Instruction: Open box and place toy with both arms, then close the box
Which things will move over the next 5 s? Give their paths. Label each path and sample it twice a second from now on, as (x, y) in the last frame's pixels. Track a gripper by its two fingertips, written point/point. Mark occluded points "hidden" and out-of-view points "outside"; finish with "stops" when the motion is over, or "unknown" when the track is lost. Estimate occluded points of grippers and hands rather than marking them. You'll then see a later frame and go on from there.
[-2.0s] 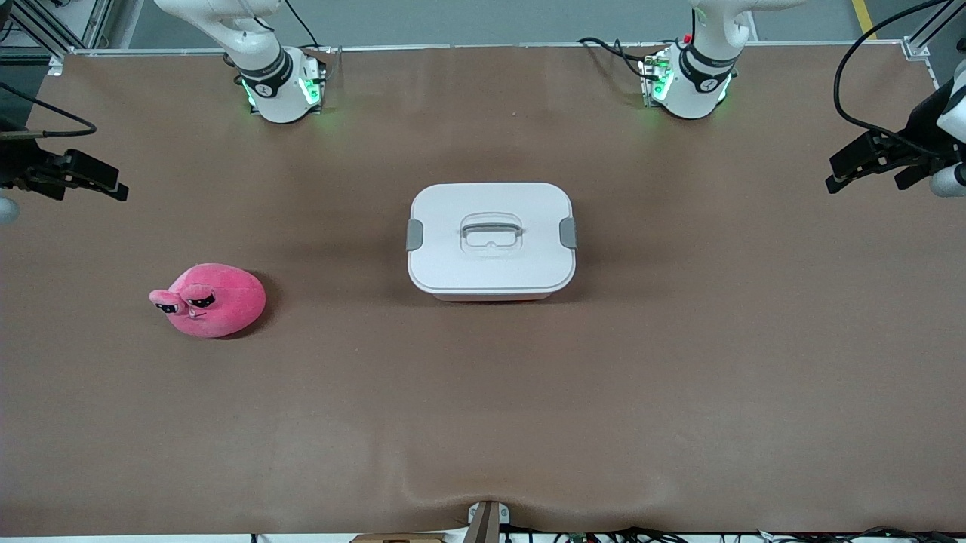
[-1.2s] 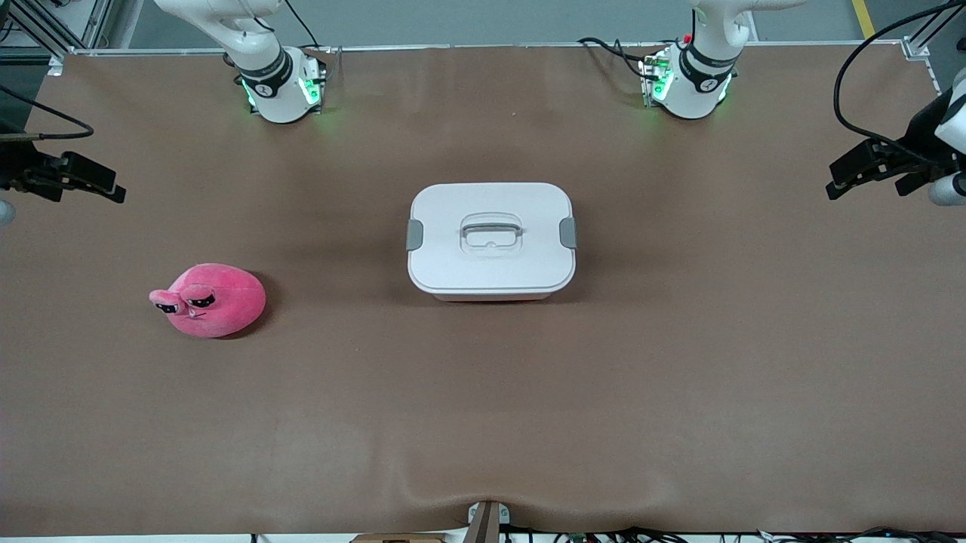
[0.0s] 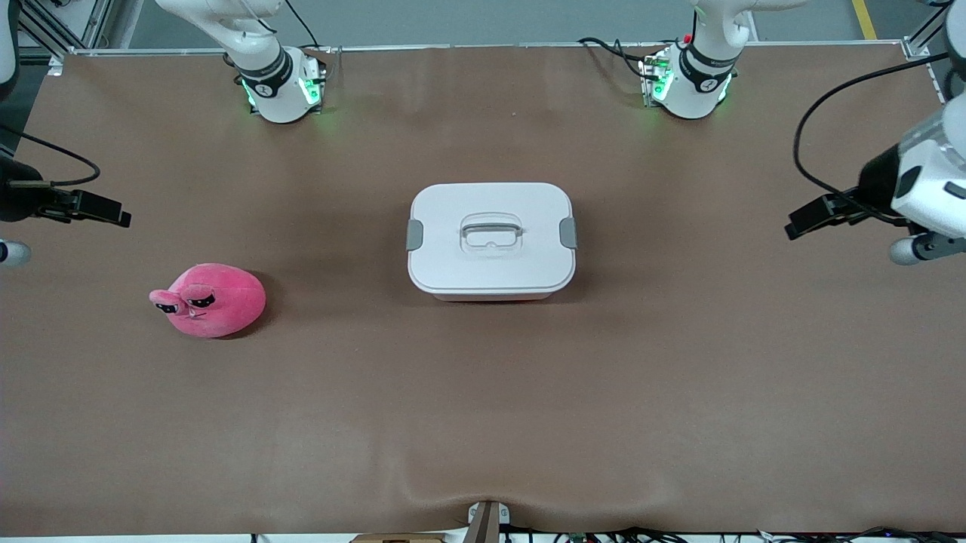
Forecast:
robot's left gripper: (791, 234)/(846, 221) (717, 233)/(761, 202) (650, 233)/(687, 196) (579, 235)/(606, 193) (543, 239)/(560, 194) (507, 242)/(512, 197) (494, 244)/(492, 201) (492, 243)/(490, 201) (494, 247)/(494, 211) (492, 235)/(492, 230) (493, 236)/(493, 233)
robot's right gripper: (74, 217)/(127, 221) (94, 232)/(145, 237) (95, 255)/(145, 257) (125, 281)/(172, 282) (167, 293)/(215, 288) (176, 295)/(222, 285) (182, 296)/(227, 285) (184, 297)/(228, 287) (181, 298)/(220, 287) (188, 297)/(216, 289) (194, 296)/(211, 292)

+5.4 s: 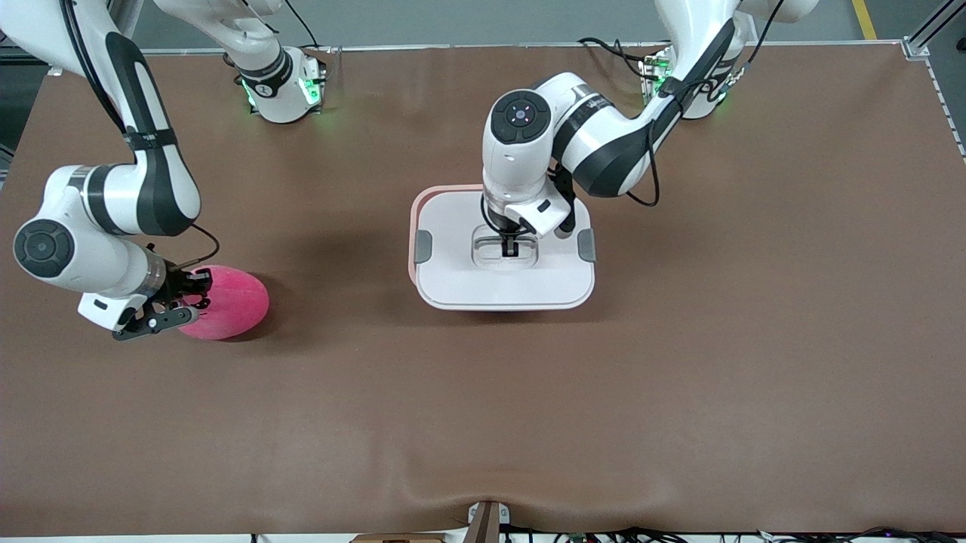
pink plush toy: (219, 303) (213, 299) (208, 294) (229, 285) (270, 265) (334, 233) (382, 218) (415, 216) (450, 220) (512, 239) (494, 247)
white box lid with handle: (504, 250) (549, 241) (595, 233) (663, 242) (708, 249) (712, 252) (712, 252) (712, 252) (713, 252) (713, 251) (685, 244)
robot's left gripper: (507, 244)/(507, 241) (541, 235)/(542, 232) (598, 231)/(600, 229) (670, 237)/(673, 236) (722, 253)/(725, 253) (721, 253)/(724, 253) (720, 253)/(723, 253) (720, 253)/(723, 252) (724, 254)/(727, 253) (723, 253)/(727, 253) (692, 246)/(695, 245)
robot's right gripper: (195, 294)/(202, 292) (170, 291)/(177, 288) (174, 279)/(180, 274) (207, 269)/(211, 262) (254, 246)/(256, 239) (333, 196)/(332, 190) (392, 186)/(391, 180) (426, 187)/(425, 182) (434, 182)/(432, 161) (416, 173)/(418, 136) (328, 187)/(344, 144)

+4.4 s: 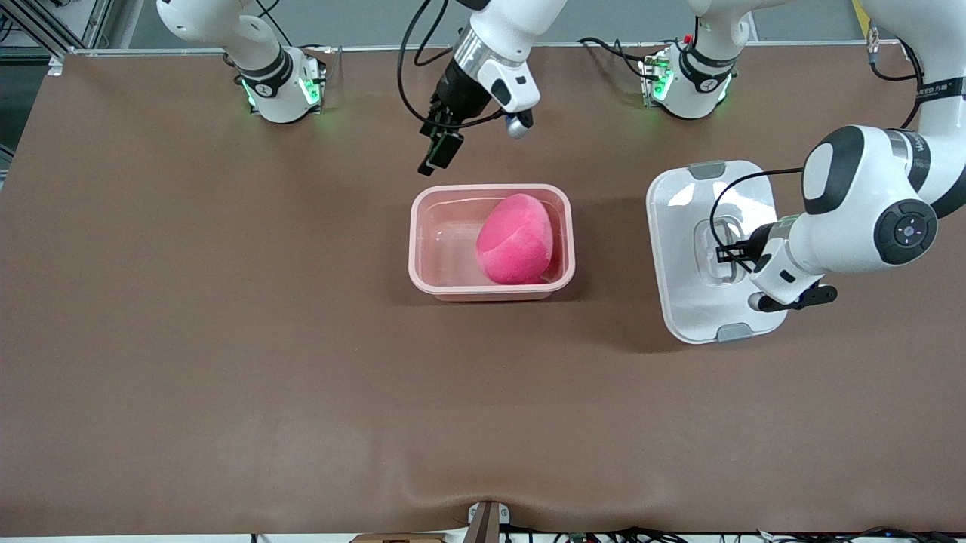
pink plush toy: (515, 238) (494, 247) (501, 247) (501, 249) hidden hidden hidden hidden hidden hidden hidden
white box lid with handle: (715, 252) (691, 245) (635, 230) (585, 226) (550, 234) (527, 238) (505, 241) (491, 240) stops
robot's left gripper: (724, 253)/(727, 253) (699, 248)/(702, 247) (639, 230)/(642, 227) (588, 223)/(590, 220) (556, 229)/(556, 226) (538, 235)/(538, 231) (509, 232)/(508, 229) (491, 232)/(490, 229) stops
robot's right gripper: (421, 172)/(423, 135) (340, 185)/(354, 143) (214, 228)/(253, 183) (139, 269)/(187, 229) (99, 273)/(155, 246) (118, 254)/(173, 243) (131, 244)/(183, 240) (115, 227)/(168, 224) (101, 223)/(156, 221) (88, 225)/(148, 219) (88, 228)/(149, 221)

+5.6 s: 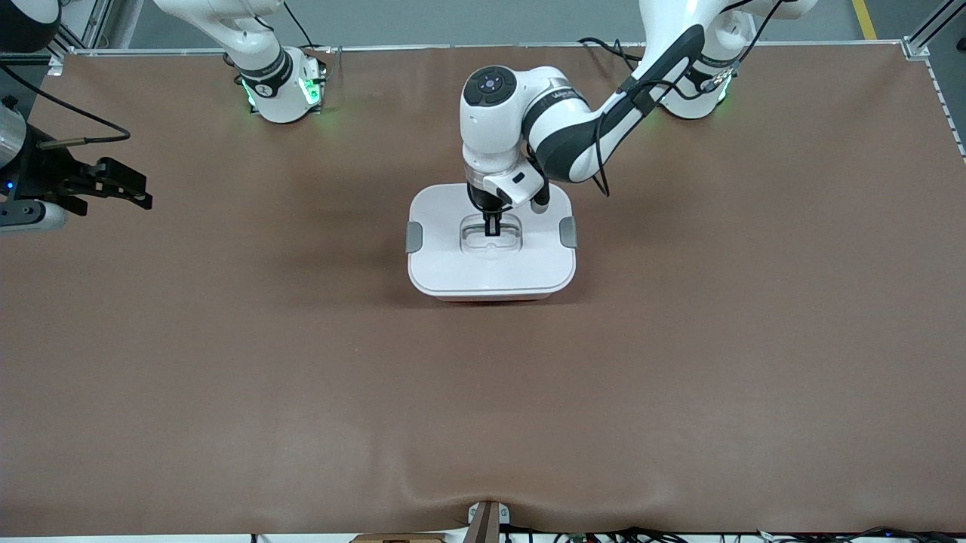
robot's left gripper: (492, 232)/(492, 230) (492, 233)/(492, 229) (497, 248)/(496, 223) (512, 262)/(513, 222) (553, 264)/(567, 221) (592, 271)/(617, 231) (643, 267)/(686, 236) (728, 262)/(783, 244) (790, 222)/(854, 213) (824, 189)/(892, 183) (855, 177)/(927, 177)
robot's right gripper: (89, 210)/(149, 204) (99, 205)/(155, 206) (87, 207)/(144, 209) (87, 203)/(142, 210) (84, 203)/(139, 211) (75, 206)/(131, 215) (70, 206)/(126, 216) (69, 208)/(127, 214) (72, 208)/(130, 213) (77, 206)/(136, 210) (82, 205)/(140, 208)

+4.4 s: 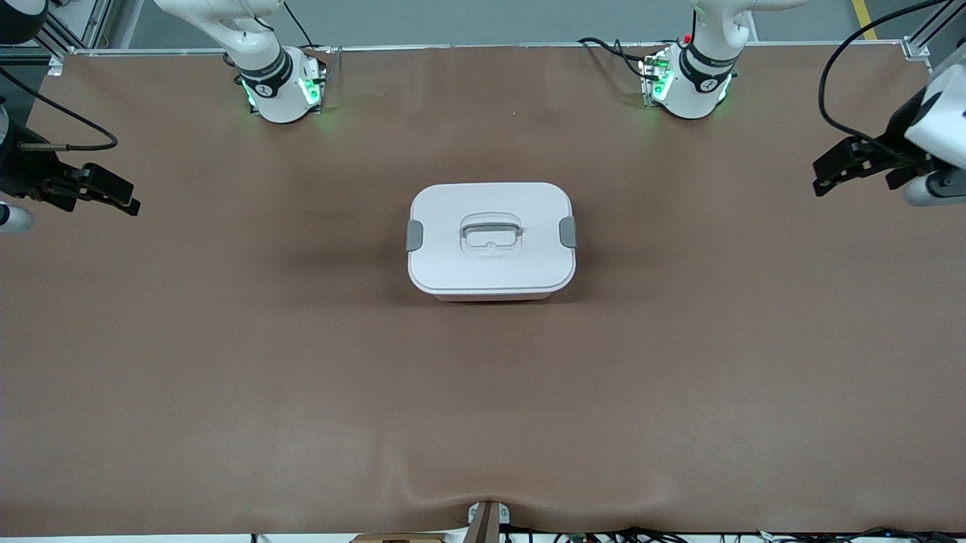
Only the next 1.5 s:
robot's left gripper: (818, 191)/(885, 185) (855, 177)/(926, 177) (869, 177)/(939, 176) (873, 171)/(945, 169)

